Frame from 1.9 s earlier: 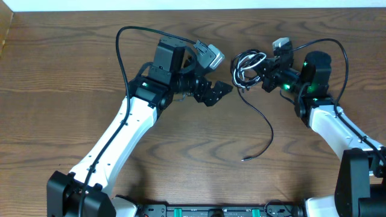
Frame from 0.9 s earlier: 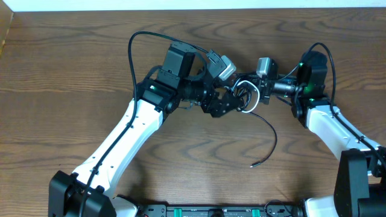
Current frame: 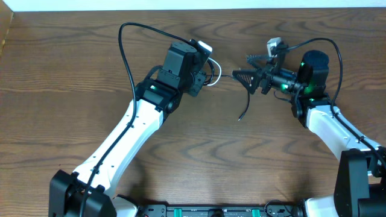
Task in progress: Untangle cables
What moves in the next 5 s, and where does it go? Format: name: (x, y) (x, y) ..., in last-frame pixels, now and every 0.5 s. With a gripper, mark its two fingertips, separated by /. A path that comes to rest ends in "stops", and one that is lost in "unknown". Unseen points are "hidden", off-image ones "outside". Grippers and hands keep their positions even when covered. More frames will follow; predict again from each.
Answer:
black cable: (212, 76) (216, 77) (216, 77) (198, 72) (199, 69) (202, 70) (202, 71) (201, 72) (204, 74) (209, 77) (209, 78)
white cable: (206, 71) (216, 74) (215, 78) (196, 81) (195, 77) (198, 78) (200, 80) (198, 81) (204, 83) (210, 84) (210, 85)
robot's left gripper: (196, 67)/(197, 67) (206, 69)/(207, 70) (192, 66)/(193, 67) (174, 66)/(175, 66) (179, 62)/(180, 61) (193, 62)/(194, 62) (196, 64)/(196, 63) (190, 67)/(191, 66) (195, 67)/(196, 66) (204, 68)/(204, 67) (209, 69)/(209, 68)
robot's right gripper: (234, 72)/(246, 61) (216, 76)/(220, 75) (230, 82)/(230, 82) (228, 80)/(242, 81) (226, 79)/(246, 79) (219, 81)/(239, 77) (218, 83)/(235, 77) (214, 85)/(229, 63) (205, 104)/(211, 79) (210, 100)/(215, 84) (215, 90)/(215, 90)

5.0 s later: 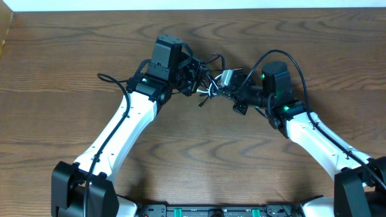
black cable: (209, 78) (209, 78) (209, 77) (210, 79) (213, 76) (223, 73) (223, 71) (224, 69) (227, 67) (229, 71) (230, 75)
white cable: (210, 85) (210, 85) (211, 84) (212, 86) (214, 84) (224, 79) (222, 77) (224, 75) (226, 72) (229, 76) (230, 80)
robot's left gripper: (209, 69)/(209, 68) (210, 69)/(210, 68) (210, 72)/(212, 66) (213, 72)/(214, 70) (210, 76)/(216, 64) (187, 82)/(198, 64) (189, 85)/(201, 65) (186, 82)/(200, 67) (199, 74)/(216, 79) (212, 70)/(224, 83) (218, 76)/(220, 78)
robot's right gripper: (215, 90)/(215, 90) (215, 90)/(215, 90) (214, 88)/(214, 88) (213, 88)/(213, 88) (213, 88)/(213, 88) (232, 79)/(232, 79) (231, 75)/(231, 75) (234, 72)/(234, 72) (236, 71)/(236, 71) (239, 78)/(239, 78) (239, 79)/(239, 79)

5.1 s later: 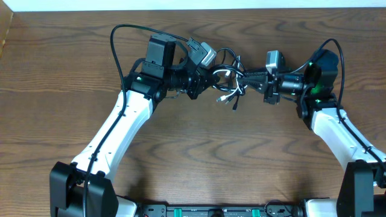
black cable: (230, 76) (228, 80) (224, 82) (221, 81) (218, 79) (217, 80) (215, 82) stops
white cable: (230, 81) (227, 84) (222, 87) (220, 86) (218, 86) (216, 86) (214, 86) stops
robot's left gripper: (217, 76)/(219, 77) (213, 87)/(214, 89) (212, 82)/(213, 83) (200, 64)/(201, 65) (206, 77)/(207, 77) (208, 78)/(208, 79) (204, 80)/(204, 81) stops
robot's right gripper: (239, 77)/(239, 77) (238, 74)/(238, 74) (239, 77)/(243, 70) (237, 84)/(249, 69) (235, 86)/(243, 69) (229, 84)/(231, 77) (235, 72)/(235, 72) (228, 88)/(232, 80) (231, 102)/(229, 88) (229, 100)/(228, 87) (228, 91)/(230, 77)

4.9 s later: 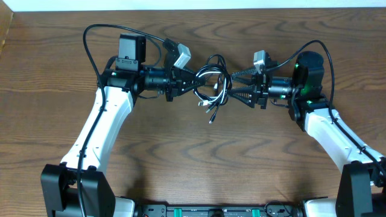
black cable: (214, 82) (216, 83) (215, 83) (215, 81) (215, 80) (213, 81) (210, 82) (204, 81) (203, 81) (208, 84) (210, 82)
white cable: (212, 88) (213, 89) (214, 89) (214, 88) (214, 86) (212, 87) (209, 88) (203, 87) (201, 86) (207, 87) (206, 86)
robot's left gripper: (204, 80)/(205, 80) (207, 82)/(207, 83) (207, 82)/(207, 83) (204, 83)/(205, 84) (203, 82)/(204, 83) (206, 83)/(206, 84) (207, 84)/(207, 85) (192, 77)/(193, 78) (193, 77)/(193, 79) (215, 92)/(215, 93) (213, 91)/(213, 92)
robot's right gripper: (228, 91)/(230, 78) (226, 89)/(228, 79) (227, 83)/(227, 83) (237, 72)/(237, 72) (239, 77)/(241, 71) (240, 73)/(244, 65) (226, 82)/(228, 74) (220, 97)/(219, 87) (216, 98)/(215, 88) (208, 94)/(209, 83) (221, 90)/(222, 79)

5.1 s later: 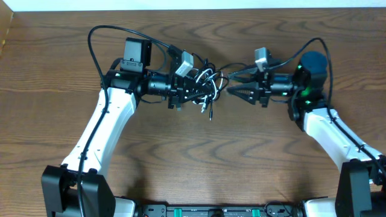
black cable: (210, 81) (208, 80) (215, 83) (220, 86) (223, 88) (223, 88) (219, 85) (220, 85) (222, 89) (221, 93) (220, 93)
white cable: (205, 86) (203, 86) (212, 89) (218, 93) (220, 95) (218, 95) (211, 92) (212, 90) (217, 96) (216, 103) (216, 102)
robot's left gripper: (210, 89)/(210, 90) (208, 88)/(208, 89) (221, 96)/(221, 97) (221, 96)/(221, 97) (221, 96)/(221, 97) (219, 91)/(219, 93) (201, 88)/(202, 89) (204, 89)/(205, 90) (211, 88)/(212, 90) (212, 89)/(212, 90) (208, 86)/(209, 88)
robot's right gripper: (228, 89)/(228, 78) (242, 78)/(244, 68) (231, 76)/(235, 66) (230, 88)/(230, 76) (225, 99)/(223, 86) (232, 85)/(232, 85) (244, 74)/(244, 74) (243, 77)/(246, 68) (228, 85)/(232, 77) (218, 93)/(223, 79) (234, 87)/(243, 69)

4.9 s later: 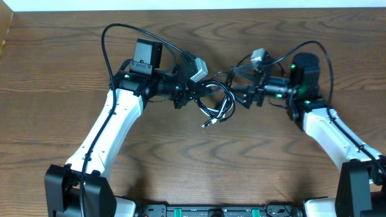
black cable: (221, 94) (218, 90) (218, 89) (216, 87) (217, 88) (216, 88) (217, 86) stops
white cable: (217, 103) (213, 98) (212, 97) (209, 94) (211, 94) (209, 95) (210, 93) stops
robot's right gripper: (228, 89)/(236, 71) (231, 93)/(237, 73) (218, 92)/(220, 86) (234, 79)/(234, 79) (223, 91)/(226, 83) (219, 89)/(219, 89) (226, 81)/(226, 81) (237, 70)/(237, 70) (228, 88)/(233, 73) (225, 80)/(225, 80) (238, 68)/(239, 67)

